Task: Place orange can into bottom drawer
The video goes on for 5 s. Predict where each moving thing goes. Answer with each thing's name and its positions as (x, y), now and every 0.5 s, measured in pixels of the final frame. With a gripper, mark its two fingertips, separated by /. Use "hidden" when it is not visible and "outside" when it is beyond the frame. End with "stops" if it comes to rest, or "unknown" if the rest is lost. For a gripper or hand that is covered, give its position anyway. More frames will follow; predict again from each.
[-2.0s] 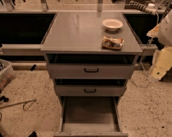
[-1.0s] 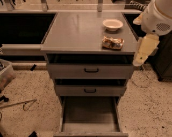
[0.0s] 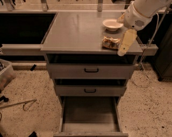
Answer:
orange can: (113, 43) (113, 43) (113, 43) (113, 43) (113, 43) (113, 43) (113, 42) (112, 42) (113, 43) (113, 49) (110, 62)
robot gripper: (120, 55)/(117, 21) (116, 54)/(113, 22) (112, 52)/(109, 22) (111, 50)/(109, 24) (112, 50)/(111, 26) (111, 50)/(110, 29) (110, 47)/(108, 36) (110, 46)/(108, 37) (111, 48)/(109, 37) (111, 53)/(108, 42) (108, 67)/(105, 55)

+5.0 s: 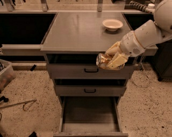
orange can: (110, 62) (110, 64) (107, 72) (102, 84) (98, 96) (93, 102) (87, 112) (87, 111) (89, 109) (89, 111) (91, 112)
robot gripper: (108, 67)/(105, 55) (108, 69)/(105, 56) (104, 78)/(102, 65) (99, 89)/(99, 76) (95, 101)/(95, 87) (90, 107)/(91, 94) (84, 116)/(86, 105) (83, 115)/(87, 105) (85, 112)/(89, 103) (86, 114)/(90, 105) (88, 115)/(92, 108)

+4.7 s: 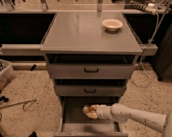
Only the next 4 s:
orange can: (89, 111) (92, 113) (93, 114) (93, 116) (93, 118) (93, 120) stops
robot gripper: (87, 115)/(90, 106) (89, 115)/(93, 108) (90, 117)/(94, 110) (90, 118)/(94, 112) (89, 119)/(94, 114) (89, 121)/(93, 116) (88, 121)/(93, 116) (88, 121)/(94, 116) (88, 120)/(95, 116)

